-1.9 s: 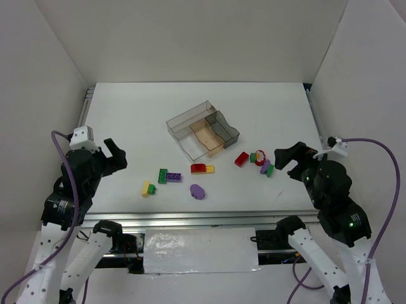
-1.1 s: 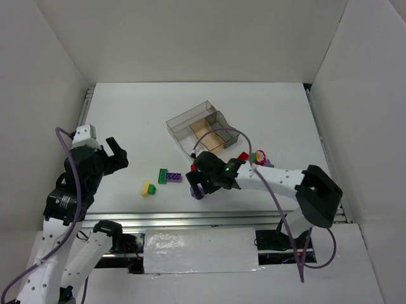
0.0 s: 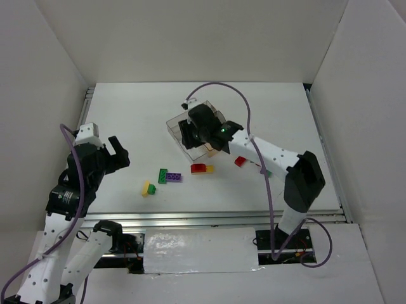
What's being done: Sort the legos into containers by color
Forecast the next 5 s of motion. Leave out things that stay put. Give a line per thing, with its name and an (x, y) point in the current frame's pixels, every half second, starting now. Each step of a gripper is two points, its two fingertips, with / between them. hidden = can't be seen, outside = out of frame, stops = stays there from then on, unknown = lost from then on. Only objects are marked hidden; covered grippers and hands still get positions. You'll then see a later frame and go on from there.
purple rectangular lego: (174, 177) (174, 177) (174, 177) hidden hidden (177, 141) (183, 145) (190, 149) stops
robot's right gripper: (183, 143)/(193, 139) (180, 147)/(198, 139) (163, 177)/(175, 161) (173, 186)/(180, 171) (180, 182)/(183, 176) (175, 153)/(180, 147) (189, 138)/(195, 133) (185, 146)/(201, 135) (252, 143)/(272, 150) (261, 164)/(278, 174) (260, 168)/(273, 175)

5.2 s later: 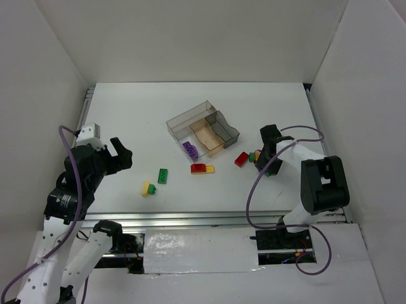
purple curved lego: hidden (265, 163) hidden (187, 154) hidden hidden (191, 165) (192, 167) (190, 160) (184, 138) (185, 129)
small green lego: (270, 170) (270, 165) hidden hidden hidden hidden (197, 161) (199, 164) (207, 161) (225, 149) (225, 151)
robot's left gripper: (107, 156)/(130, 151) (116, 155)/(138, 150) (171, 148)/(185, 145) (176, 146)/(189, 144) (183, 145)/(189, 144) (182, 144)/(187, 144) (190, 154)/(193, 158) (192, 157)/(193, 162) (187, 146)/(191, 150) (179, 130)/(187, 129) (179, 121)/(187, 119)
robot's right gripper: (261, 170)/(270, 174) (252, 157)/(262, 161) (190, 159)/(201, 157) (183, 161)/(194, 159) (180, 159)/(191, 157) (186, 166)/(204, 161) (199, 174)/(202, 160) (197, 173)/(197, 164) (209, 161)/(211, 156) (222, 151)/(227, 150) (221, 153)/(227, 151)

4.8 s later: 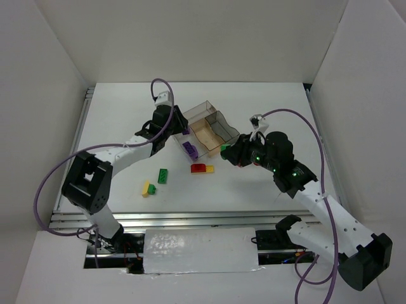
flat green rectangular lego: (163, 176) (163, 176) (163, 176) (163, 176) (163, 176) (176, 179) (194, 183) (199, 185) (199, 185) (200, 185) hidden
purple curved lego: (185, 130) (186, 131) (186, 138) stops
small green lego: (225, 151) (221, 148) (212, 138) hidden hidden (200, 134) stops
robot's left gripper: (179, 122)/(187, 120) (178, 123)/(189, 120) (170, 123)/(186, 117) (134, 132)/(154, 123) (102, 163)/(126, 154) (87, 164)/(111, 152) (89, 164)/(113, 152) (93, 162)/(117, 152) (95, 162)/(119, 152) stops
robot's right gripper: (222, 152)/(227, 151) (220, 153)/(226, 152) (212, 148)/(218, 147) (197, 133)/(214, 132) (168, 145)/(190, 142) (161, 172)/(179, 170) (159, 174)/(176, 172) (177, 172)/(199, 171) (191, 183)/(210, 184) (198, 185)/(205, 186) (187, 189)/(195, 188)

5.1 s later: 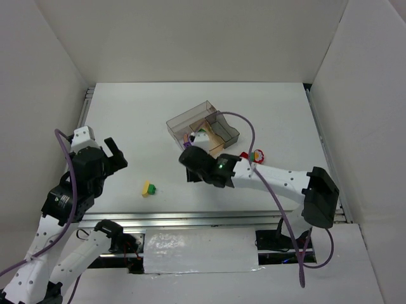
flat green rectangular lego: hidden (202, 134) (208, 142) (210, 144) hidden (210, 144) stops
yellow curved lego: (146, 189) (146, 189) (146, 189) (146, 189) (148, 187) (159, 177) (165, 174) (170, 172) (178, 166) (193, 167) (191, 174)
small green lego: (152, 189) (152, 189) (152, 189) (152, 189) (154, 187) (164, 175) hidden hidden (184, 164) (201, 164) (199, 170)
robot's left gripper: (96, 161)/(120, 152) (102, 160)/(126, 152) (125, 167)/(147, 161) (138, 184)/(156, 179) (146, 189)/(157, 186) (157, 175)/(166, 170) (167, 173)/(174, 166) (169, 170)/(175, 163) (167, 156)/(181, 150) (186, 160)/(192, 171) (193, 166)/(192, 177)
robot's right gripper: (189, 173)/(197, 172) (201, 133)/(208, 130) (194, 129)/(211, 122) (183, 153)/(201, 143) (182, 161)/(201, 153) (174, 195)/(187, 187) (161, 176)/(176, 169) (168, 168)/(174, 166) (179, 167)/(185, 164) (200, 171)/(202, 165) (196, 177)/(196, 170)

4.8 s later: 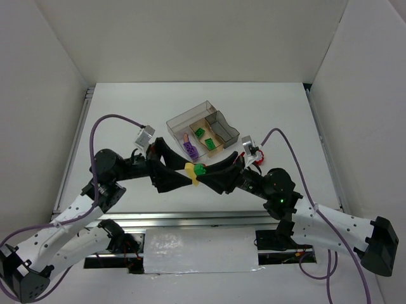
yellow curved lego: (191, 174) (191, 176) (186, 175) (173, 168) (169, 162) (206, 140) (226, 130) (226, 133) stops
small green lego: (200, 170) (199, 172) (219, 147) (210, 140) (202, 137) hidden (202, 137) stops
robot's left gripper: (193, 165)/(191, 180) (194, 167)/(194, 174) (187, 166)/(190, 172) (165, 154)/(173, 156) (163, 152)/(171, 153) (211, 126)/(219, 126) (217, 119)/(233, 120) (204, 110)/(224, 110) (160, 147)/(182, 148) (148, 161)/(170, 163) (149, 161)/(171, 163)
robot's right gripper: (197, 175)/(198, 169) (195, 178)/(196, 172) (214, 148)/(218, 145) (200, 131)/(207, 131) (203, 134)/(218, 136) (253, 136)/(269, 146) (260, 145)/(277, 154) (246, 152)/(265, 160) (248, 152)/(267, 158) (249, 157)/(263, 160) (251, 155)/(265, 158)

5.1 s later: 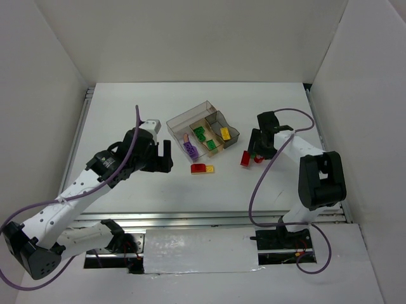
red flower lego: (259, 156) (260, 158) (261, 159) (262, 159) (259, 156) (242, 151) (216, 152) hidden (210, 155) (207, 158) (206, 164)
small green lego: (252, 155) (253, 156) (254, 157) (255, 158) (256, 158) hidden hidden hidden hidden (199, 165) (197, 171)
robot's left gripper: (150, 160)/(172, 163) (150, 160)/(172, 163) (150, 162)/(172, 164) (150, 162)/(172, 165) (150, 162)/(172, 165) (180, 155)/(198, 155) (195, 150)/(209, 149) (200, 153)/(210, 152) (204, 154)/(209, 153) (203, 155)/(207, 156) (203, 159)/(205, 163)
robot's right gripper: (251, 155)/(265, 158) (250, 158)/(266, 162) (252, 155)/(268, 161) (253, 156)/(268, 161) (254, 158)/(268, 162) (229, 147)/(245, 149) (202, 162)/(217, 158) (199, 160)/(213, 156) (199, 161)/(213, 155) (207, 166)/(221, 155) (212, 174)/(215, 160)

